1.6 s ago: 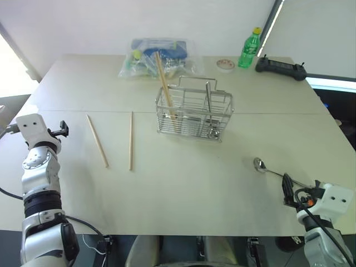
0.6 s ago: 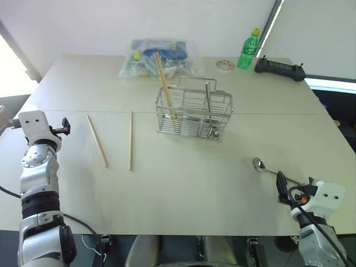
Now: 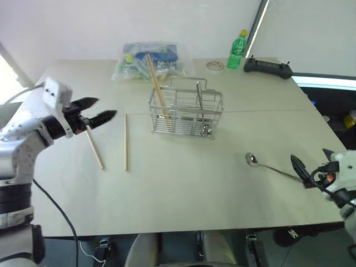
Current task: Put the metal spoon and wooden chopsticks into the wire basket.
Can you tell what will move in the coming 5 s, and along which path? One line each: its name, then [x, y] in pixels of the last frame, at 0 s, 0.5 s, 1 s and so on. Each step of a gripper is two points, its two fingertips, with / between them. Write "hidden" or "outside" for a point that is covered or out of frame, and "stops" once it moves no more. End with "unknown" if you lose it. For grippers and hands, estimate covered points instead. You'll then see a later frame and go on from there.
metal spoon: [275, 168] [274, 168] [274, 167] [273, 168] [271, 173] [240, 124] [213, 63] [211, 72] [214, 94] [217, 104] [218, 104]
left gripper: [99, 99]/[117, 111] [125, 110]/[136, 128] [150, 121]/[156, 145] [171, 130]/[171, 159] [171, 127]/[172, 156] [169, 118]/[172, 147] [166, 109]/[170, 137] [164, 107]/[170, 134] [164, 101]/[169, 129] [139, 94]/[151, 113] [102, 90]/[122, 98]
right gripper: [291, 154]/[323, 149] [279, 160]/[303, 151] [267, 165]/[284, 153] [258, 170]/[268, 157] [259, 173]/[263, 166] [232, 122]/[235, 118] [210, 60]/[214, 57] [207, 67]/[212, 64] [207, 75]/[223, 71] [224, 105]/[242, 91] [243, 145]/[254, 120]

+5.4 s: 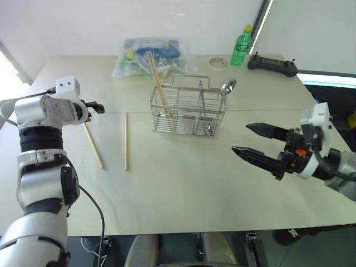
wooden chopstick: [92, 142] [93, 141] [86, 146] [80, 149] [82, 147] [82, 147] [93, 93] [104, 40] [155, 45] [167, 59] [171, 69]
left gripper: [85, 103]/[104, 110] [86, 111]/[106, 117] [86, 111]/[106, 116] [64, 97]/[85, 102] [69, 117]/[90, 122] [75, 127]/[80, 128] outside outside [154, 6]/[158, 6] [168, 35]/[171, 36] [145, 45]/[155, 47]
right gripper: [231, 147]/[246, 126] [230, 159]/[245, 138] [233, 156]/[249, 137] [231, 156]/[247, 138] [232, 156]/[248, 137] [231, 165]/[246, 145] [233, 162]/[248, 144] [235, 160]/[250, 142] [236, 159]/[253, 141] [243, 151]/[262, 133] [244, 148]/[263, 130]

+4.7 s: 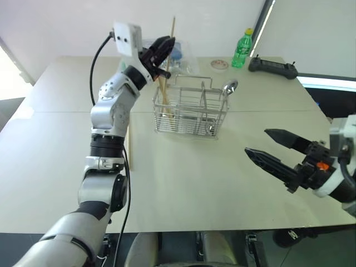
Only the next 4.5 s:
wooden chopstick: [169, 63] [173, 73] [177, 82] [176, 81] stops
wooden chopstick: [129, 141] [130, 140] [131, 140] [130, 140] [131, 140] [129, 119] [130, 36] [176, 51] [167, 76] [161, 90]
left gripper: [170, 36]/[175, 38] [129, 51]/[142, 53] [89, 66]/[109, 69] [108, 96]/[124, 100] [120, 109]/[129, 112] [125, 96]/[130, 97] [122, 0]/[126, 0] [181, 5]/[185, 7] [172, 20]/[189, 23] [166, 29]/[191, 33]
right gripper: [245, 149]/[264, 130] [243, 147]/[262, 131] [242, 146]/[259, 131] [239, 148]/[257, 133] [239, 150]/[257, 135] [239, 152]/[257, 137] [242, 152]/[259, 137] [242, 151]/[259, 136] [243, 150]/[261, 135] [244, 149]/[263, 135]

